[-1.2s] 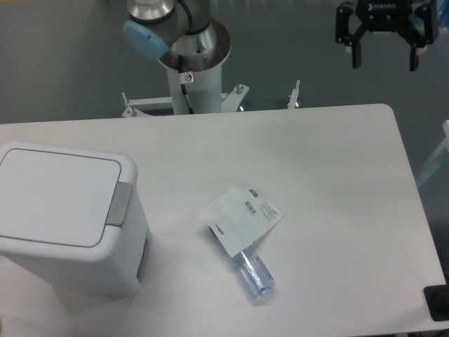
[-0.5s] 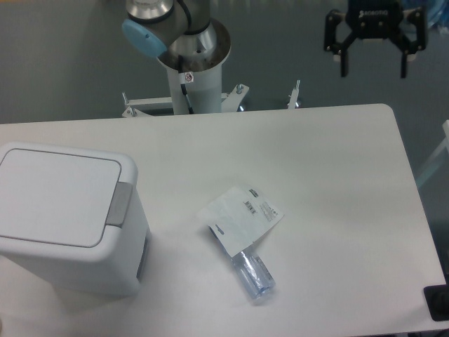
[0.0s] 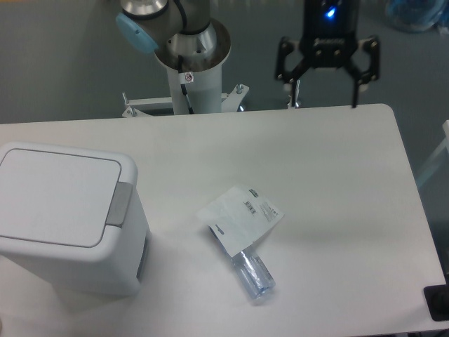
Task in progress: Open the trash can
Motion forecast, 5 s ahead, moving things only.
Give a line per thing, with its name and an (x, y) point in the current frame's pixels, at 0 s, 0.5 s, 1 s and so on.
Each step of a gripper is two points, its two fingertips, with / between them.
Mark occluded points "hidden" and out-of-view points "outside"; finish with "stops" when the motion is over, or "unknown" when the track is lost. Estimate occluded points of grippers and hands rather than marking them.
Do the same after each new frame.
white trash can lid: (56, 197) (56, 197) (56, 197) (56, 197) (56, 197) (56, 197) (56, 197) (56, 197) (34, 185) (7, 168) (7, 168)
gripper: (351, 105)/(295, 105) (305, 144)/(251, 147) (256, 172)/(203, 175) (210, 193)/(154, 193) (185, 203)/(130, 200) (179, 209)/(125, 206) (177, 210)/(123, 207) (178, 212)/(124, 209) (179, 214)/(125, 211) (182, 214)/(126, 211) unknown

